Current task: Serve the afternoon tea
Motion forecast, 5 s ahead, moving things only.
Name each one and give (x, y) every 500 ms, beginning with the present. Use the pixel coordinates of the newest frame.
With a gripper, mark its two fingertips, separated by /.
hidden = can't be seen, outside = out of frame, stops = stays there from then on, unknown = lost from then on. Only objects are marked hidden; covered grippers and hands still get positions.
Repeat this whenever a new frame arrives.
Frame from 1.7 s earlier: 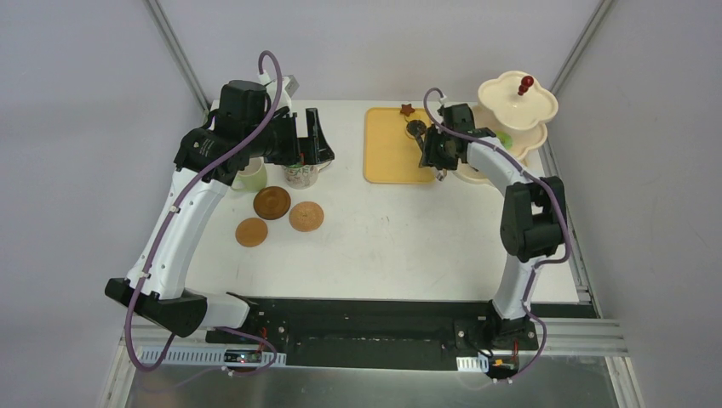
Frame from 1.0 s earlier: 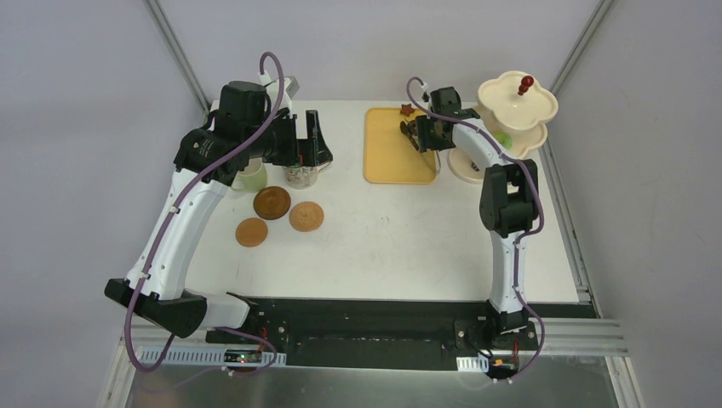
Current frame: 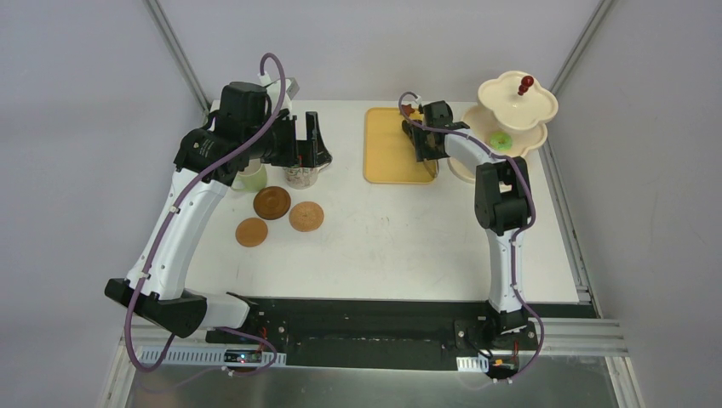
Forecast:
metal tongs with black tips: (420, 149) (422, 149) (422, 140) (431, 135) (458, 132) (470, 140) stops
chocolate donut: (412, 128) (413, 128) (411, 118) (422, 110) (456, 109) (471, 115) (474, 121) stops
robot's right gripper: (421, 156)/(435, 152) (424, 156)/(434, 152) (424, 147)/(434, 143) (428, 148)/(439, 145) (461, 145)/(474, 145) (468, 152)/(480, 153) stops

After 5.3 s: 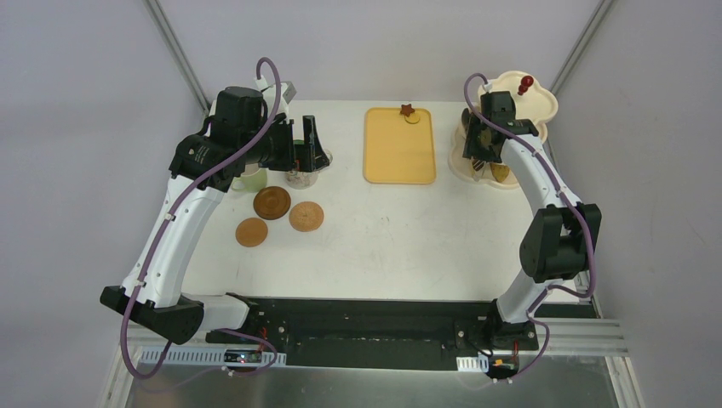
metal tongs with black tips: (474, 143) (474, 143) (475, 144) (476, 146) (475, 145) (469, 150) (443, 181) (435, 189) stops
robot's right gripper: (470, 154)/(485, 155) (468, 156)/(486, 156) (472, 151)/(489, 151) (473, 152)/(491, 153) (473, 149)/(492, 149) (474, 145)/(493, 145) (471, 145)/(493, 144) (459, 167)/(474, 168) (428, 198)/(454, 202) (418, 203)/(447, 202) (429, 194)/(459, 192)

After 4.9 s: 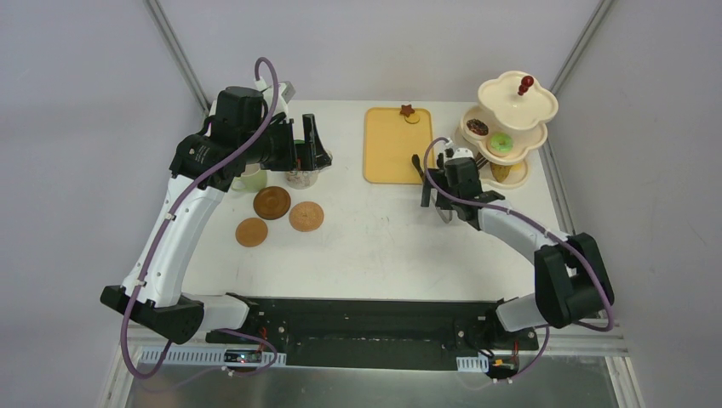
metal tongs with black tips: (435, 188) (435, 188) (432, 188) (432, 194) (438, 203) (439, 207) (437, 207) (435, 205) (432, 202) (442, 169) (464, 143)
robot's left gripper: (299, 160)/(331, 160) (300, 157)/(332, 156) (300, 156)/(332, 156) (308, 166)/(338, 162) (314, 183)/(339, 175) (308, 197)/(333, 188) (304, 202)/(329, 194) (302, 204)/(327, 196) (305, 197)/(328, 187) (309, 183)/(332, 173) (308, 165)/(333, 158)
robot's right gripper: (424, 197)/(454, 194) (428, 202)/(456, 200) (419, 193)/(445, 192) (424, 200)/(441, 203) (425, 219)/(447, 222) (422, 222)/(452, 228) (420, 214)/(447, 219) (425, 211)/(440, 213) (414, 205)/(427, 206) (429, 179)/(442, 182) (456, 143)/(468, 148)

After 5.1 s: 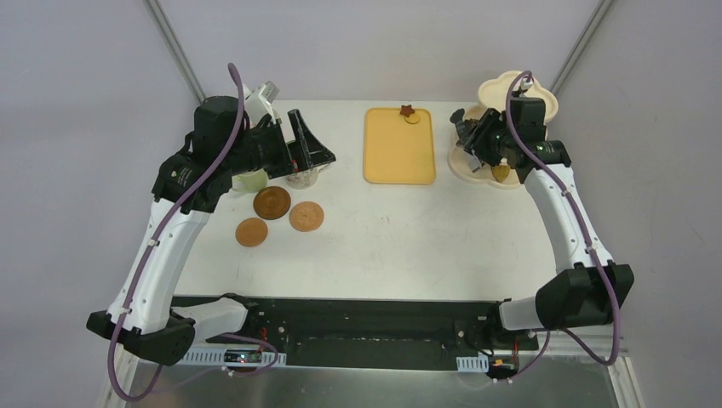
metal tongs with black tips: (468, 140) (473, 144) (474, 145) (470, 142) (454, 139) (435, 125) (419, 114) (419, 114) (420, 112) (418, 115) (412, 126)
robot's right gripper: (458, 143)/(470, 148) (465, 147)/(475, 151) (474, 149)/(485, 152) (467, 145)/(478, 147) (447, 142)/(460, 146) (421, 125)/(433, 130) (415, 115)/(426, 118) (418, 112)/(429, 114) (419, 109)/(429, 112) (415, 112)/(425, 114) (408, 128)/(417, 130)

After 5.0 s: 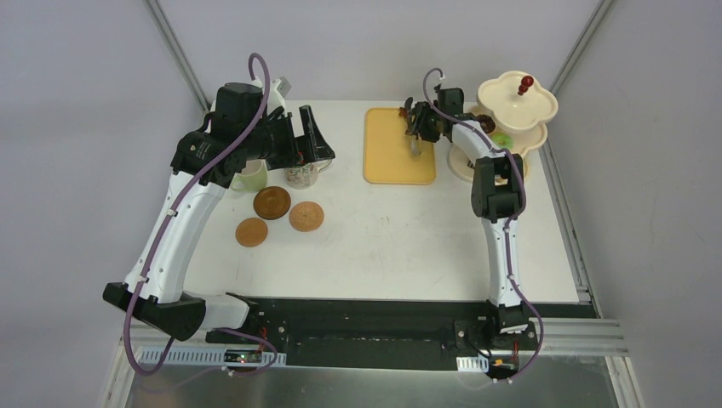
metal tongs with black tips: (412, 127) (411, 127) (414, 123) (420, 120) (416, 123) (412, 125) (407, 126) (403, 128) (397, 135) stops
robot's right gripper: (408, 130)/(417, 132) (403, 130)/(411, 131) (416, 123)/(424, 128) (415, 121)/(424, 128) (412, 129)/(421, 136) (405, 128)/(414, 135) (403, 128)/(412, 134) (396, 129)/(405, 135) (389, 140)/(403, 142) (390, 144)/(409, 141) (390, 145)/(399, 142)

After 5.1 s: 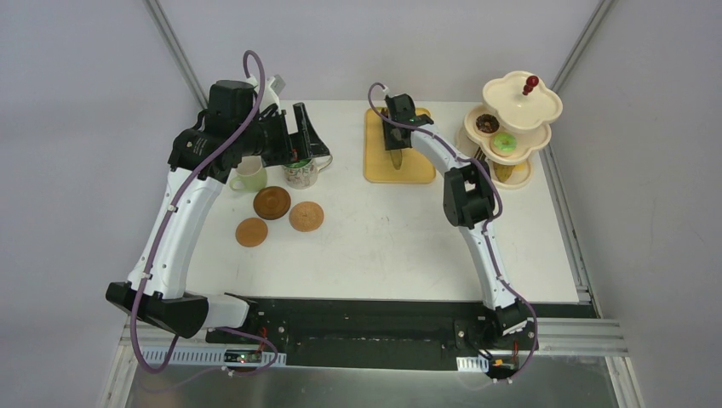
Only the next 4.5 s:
metal tongs with black tips: (393, 139) (398, 140) (402, 136) (411, 136) (441, 124) (486, 120) (504, 120) stops
brown star cookie: hidden hidden (399, 112) (408, 109) (442, 93) (494, 85) (516, 84) (516, 83) (517, 82) hidden
robot's right gripper: (390, 144)/(399, 141) (392, 144)/(401, 142) (397, 142)/(406, 141) (406, 146)/(415, 146) (435, 130)/(445, 130) (478, 130)/(489, 131) (498, 129)/(510, 130) (499, 123)/(510, 125) stops

